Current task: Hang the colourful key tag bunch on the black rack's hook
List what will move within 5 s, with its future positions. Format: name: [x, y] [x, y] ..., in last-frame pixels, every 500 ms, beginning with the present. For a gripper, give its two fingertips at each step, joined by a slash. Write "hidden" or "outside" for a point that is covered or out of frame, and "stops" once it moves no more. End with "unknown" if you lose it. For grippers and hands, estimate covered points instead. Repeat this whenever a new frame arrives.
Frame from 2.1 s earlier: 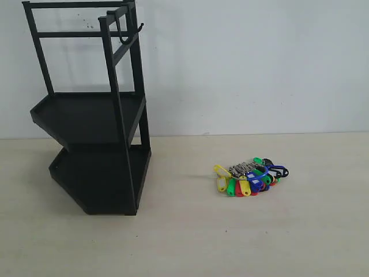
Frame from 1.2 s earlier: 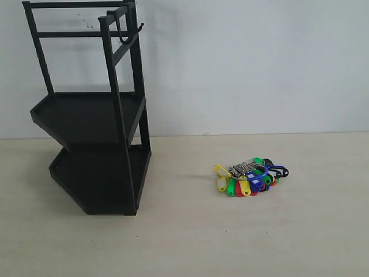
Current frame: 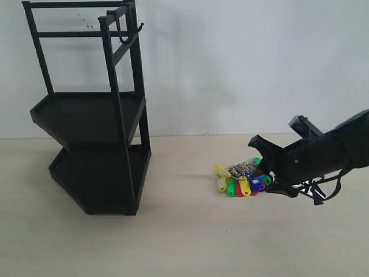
colourful key tag bunch: [251, 177] [249, 177] [248, 176] [244, 170] [246, 137] [249, 141] [215, 131] [180, 101] [168, 70] [133, 74] [135, 72]
robot's right gripper: [249, 173]/[266, 188] [246, 173]/[261, 187] [253, 175]/[260, 181] [254, 149]/[256, 150] [268, 105]/[270, 106] [269, 105]/[271, 105] [241, 104]/[243, 104] [186, 44]/[188, 43] [185, 44]/[187, 43] [142, 46]/[144, 46] [138, 45]/[140, 44]

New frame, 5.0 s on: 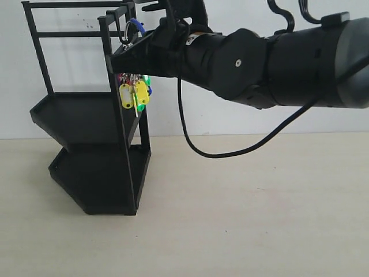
colourful key tag bunch: [135, 72] [135, 74] [136, 76] [136, 81] [135, 89] [134, 91] [132, 93] [133, 91] stops
robot's right gripper: [138, 45]/[140, 44] [129, 48]/[132, 47] [129, 49]/[132, 49] [121, 51]/[137, 47] [109, 63]/[142, 54] [99, 50]/[136, 45] [149, 126]/[185, 116] [207, 258]/[238, 243] [230, 276]/[230, 276] outside outside/[262, 276]

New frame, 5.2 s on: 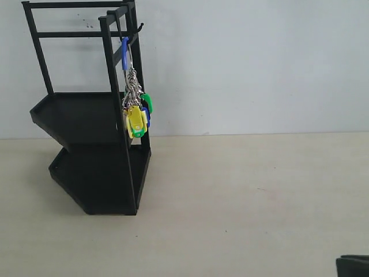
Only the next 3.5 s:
robot's right gripper: [330, 269]/[331, 269] outside outside outside outside outside stops

